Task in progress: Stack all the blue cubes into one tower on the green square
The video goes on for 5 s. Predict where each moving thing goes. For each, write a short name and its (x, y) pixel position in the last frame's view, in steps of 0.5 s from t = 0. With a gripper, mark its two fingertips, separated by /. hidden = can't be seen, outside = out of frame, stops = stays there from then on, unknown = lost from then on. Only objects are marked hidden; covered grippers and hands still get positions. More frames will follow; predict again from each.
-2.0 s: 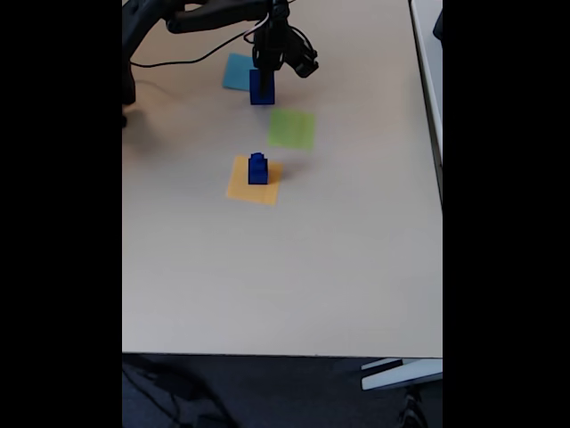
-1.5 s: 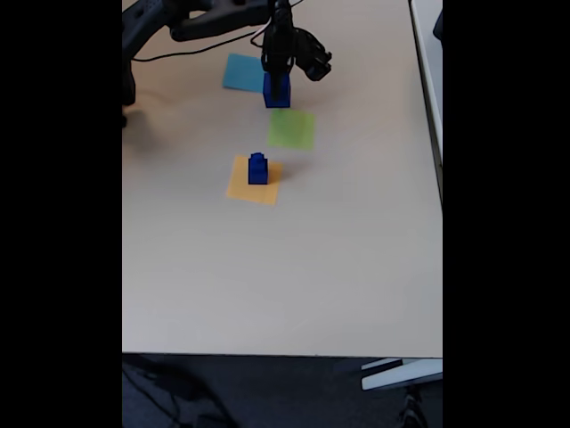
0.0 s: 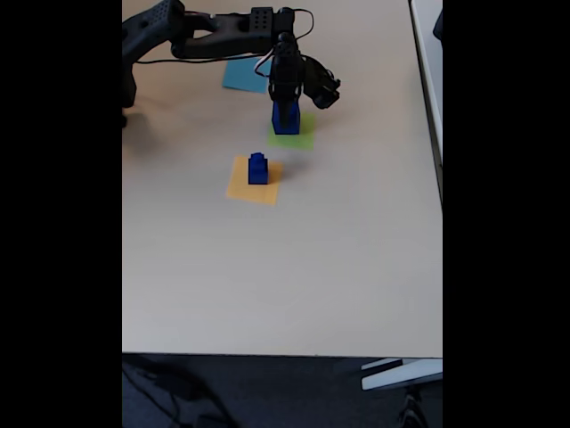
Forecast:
gripper: (289, 107)/(286, 124) (292, 108)/(288, 125) (293, 109)/(290, 127) (294, 108)/(290, 133) (294, 108)/(290, 133) (298, 106)/(294, 138) (301, 101)/(302, 134) (300, 84)/(303, 116) (278, 105)/(277, 131) (273, 117)/(273, 142) (267, 127)/(266, 151)

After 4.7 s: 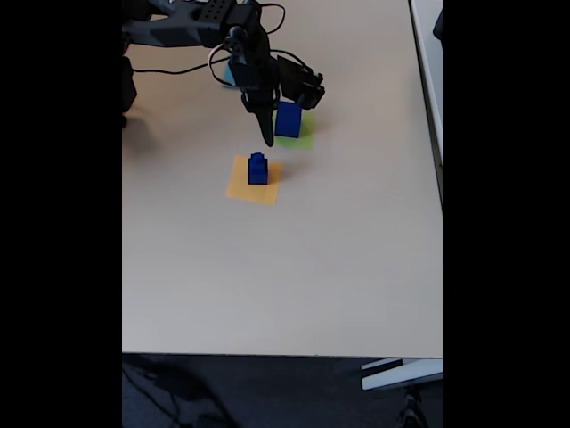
tiny blue cube: (257, 156) (257, 156) (257, 156) hidden hidden hidden hidden (257, 152) (257, 152) (264, 130) (271, 115)
gripper: (272, 119)/(272, 144) (265, 133)/(264, 157) (266, 139)/(266, 162) (261, 140)/(261, 159) (262, 144)/(262, 163) (260, 147)/(260, 163) (259, 147)/(259, 158) (259, 147)/(259, 150) (259, 147)/(259, 149) (264, 130)/(264, 132) (278, 100)/(278, 102)

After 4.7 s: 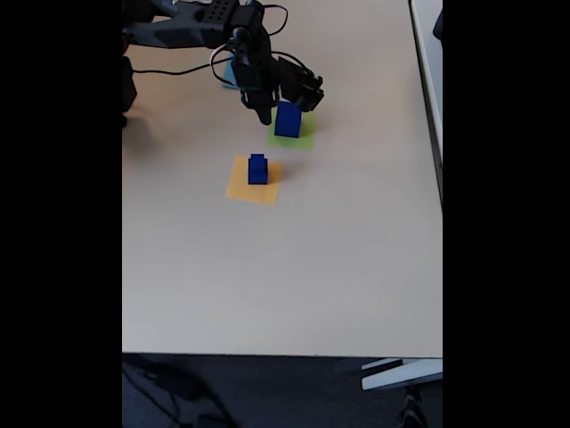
tiny blue cube: (266, 120) (275, 111) (283, 103) (287, 101) (288, 105) (289, 107) hidden hidden (290, 108) stops
gripper: (270, 118)/(270, 121) (282, 94)/(281, 96) (290, 96)/(290, 98) (293, 101)/(293, 104) (293, 104)/(293, 106) (293, 106)/(292, 109) (293, 106)/(291, 123) (306, 90)/(307, 108) (292, 91)/(292, 107) (289, 110)/(292, 130) (289, 106)/(295, 130)

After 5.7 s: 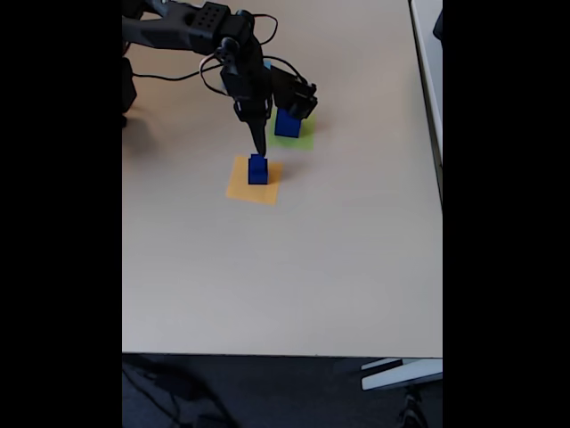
small blue cube: (257, 162) (257, 162) (257, 162) (257, 162) (257, 162) (257, 162) (258, 157) (260, 124) (248, 73) (249, 61) (248, 58)
gripper: (266, 127)/(265, 154) (265, 138)/(264, 167) (259, 146)/(258, 175) (258, 152)/(258, 179) (259, 152)/(259, 168) (258, 153)/(258, 160) (259, 152)/(259, 159) (264, 119)/(263, 126) (251, 63)/(250, 69) (253, 60)/(251, 65) (248, 57)/(246, 62)

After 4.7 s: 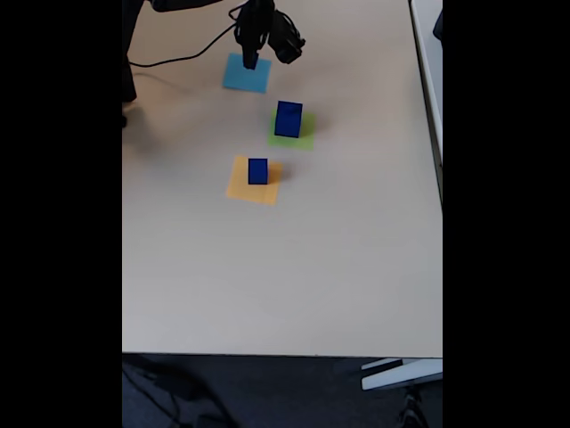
gripper: (254, 61)/(251, 66) (248, 56)/(247, 61) (252, 61)/(250, 66) (252, 64)/(250, 69) (252, 64)/(250, 71) (251, 66)/(247, 79) (256, 60)/(253, 78) (270, 40)/(270, 80) (285, 52)/(290, 91) (295, 67)/(294, 106) (297, 85)/(293, 124)

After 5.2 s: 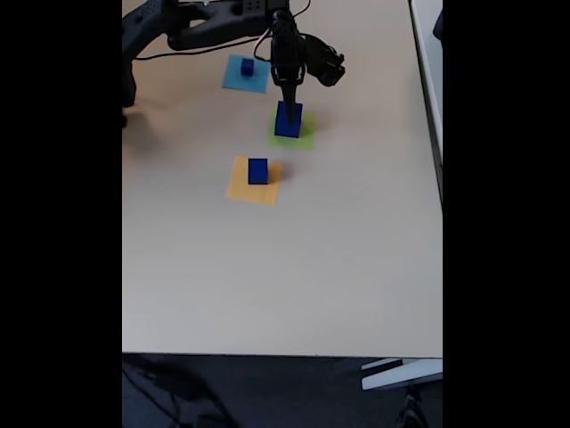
tiny blue cube: hidden hidden hidden hidden hidden hidden hidden hidden (287, 106) (280, 97) (265, 62)
gripper: (295, 89)/(292, 127) (292, 97)/(290, 131) (291, 102)/(289, 129) (291, 102)/(290, 125) (291, 104)/(290, 123) (291, 104)/(290, 119) (291, 106)/(290, 119) (291, 106)/(290, 113) (291, 106)/(291, 108) (283, 96)/(282, 98) (269, 60)/(269, 61)

